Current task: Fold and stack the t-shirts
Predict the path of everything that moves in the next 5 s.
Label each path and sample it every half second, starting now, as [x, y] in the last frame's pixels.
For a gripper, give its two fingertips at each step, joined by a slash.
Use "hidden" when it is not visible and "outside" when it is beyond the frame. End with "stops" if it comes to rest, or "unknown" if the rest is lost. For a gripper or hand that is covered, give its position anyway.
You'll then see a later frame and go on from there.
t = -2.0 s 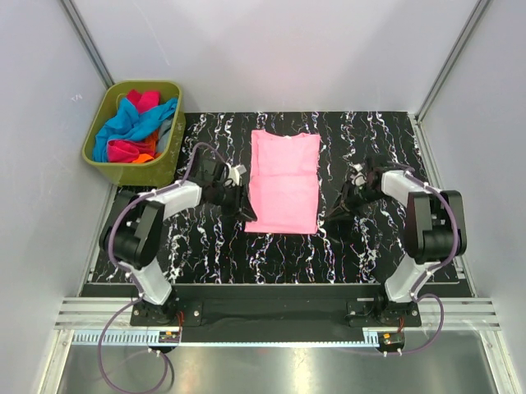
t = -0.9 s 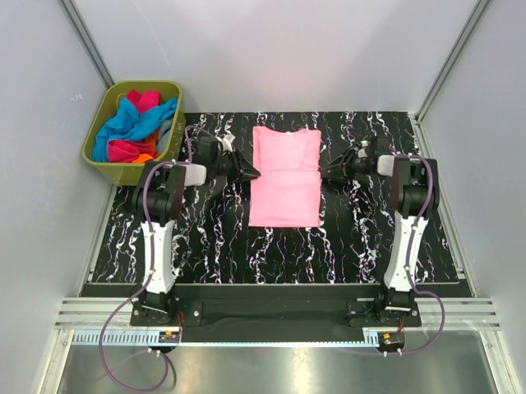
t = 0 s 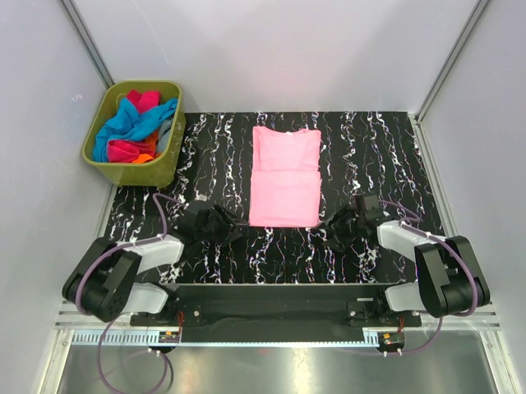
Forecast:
pink t-shirt: [285, 177] [285, 177] [285, 177] [287, 189] [279, 216] [281, 225] [279, 215] [280, 209] [281, 202] stops
robot's left gripper: [241, 232]/[248, 223] [252, 226]/[255, 216] [253, 223]/[253, 221] [251, 224]/[251, 224] [240, 248]/[240, 248] [234, 262]/[234, 262] [234, 214]/[234, 214] [243, 179]/[243, 179] [245, 167]/[248, 165] [240, 150]/[248, 147] [250, 172]/[259, 170]
robot's right gripper: [315, 228]/[323, 242] [313, 216]/[318, 230] [314, 220]/[316, 224] [318, 232]/[318, 232] [320, 259]/[320, 259] [324, 267]/[324, 267] [318, 228]/[318, 228] [320, 193]/[320, 193] [318, 177]/[319, 180] [337, 154]/[346, 165] [317, 174]/[327, 182]

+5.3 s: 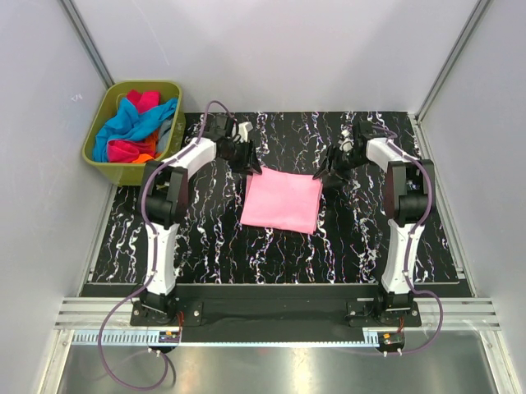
robot's left gripper: [253, 173]/[261, 172] [255, 173]/[255, 173] [238, 167]/[247, 166] [265, 190]/[268, 189] [246, 184]/[250, 182] [262, 191]/[266, 189] [249, 210]/[253, 209] [262, 210]/[266, 208] [252, 219]/[259, 217] [235, 181]/[246, 178] [233, 191]/[244, 188]
robot's right gripper: [314, 179]/[324, 186] [319, 177]/[319, 177] [320, 172]/[332, 179] [280, 182]/[283, 186] [315, 178]/[317, 182] [278, 185]/[280, 187] [307, 213]/[309, 216] [285, 209]/[288, 211] [306, 216]/[313, 224] [311, 188]/[325, 201] [310, 175]/[323, 184]

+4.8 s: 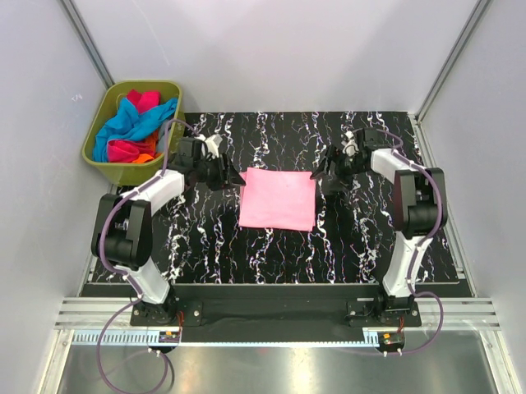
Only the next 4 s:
pink t-shirt: [278, 199] [278, 199] [276, 200] [298, 195] [346, 173] [367, 152] [381, 140] [386, 135] [387, 135]
robot's left gripper: [235, 186]/[245, 183] [231, 198]/[241, 195] [229, 197]/[239, 194] [227, 205]/[237, 202] [229, 206]/[238, 204] [237, 211]/[245, 208] [243, 205]/[252, 203] [253, 204]/[262, 201] [251, 204]/[260, 202]
robot's right gripper: [311, 178]/[326, 189] [308, 177]/[318, 184] [306, 184]/[307, 185] [320, 185]/[320, 185] [380, 150]/[380, 150] [391, 138]/[391, 138] [411, 127]/[411, 127] [412, 121]/[412, 121] [411, 118]/[426, 128]

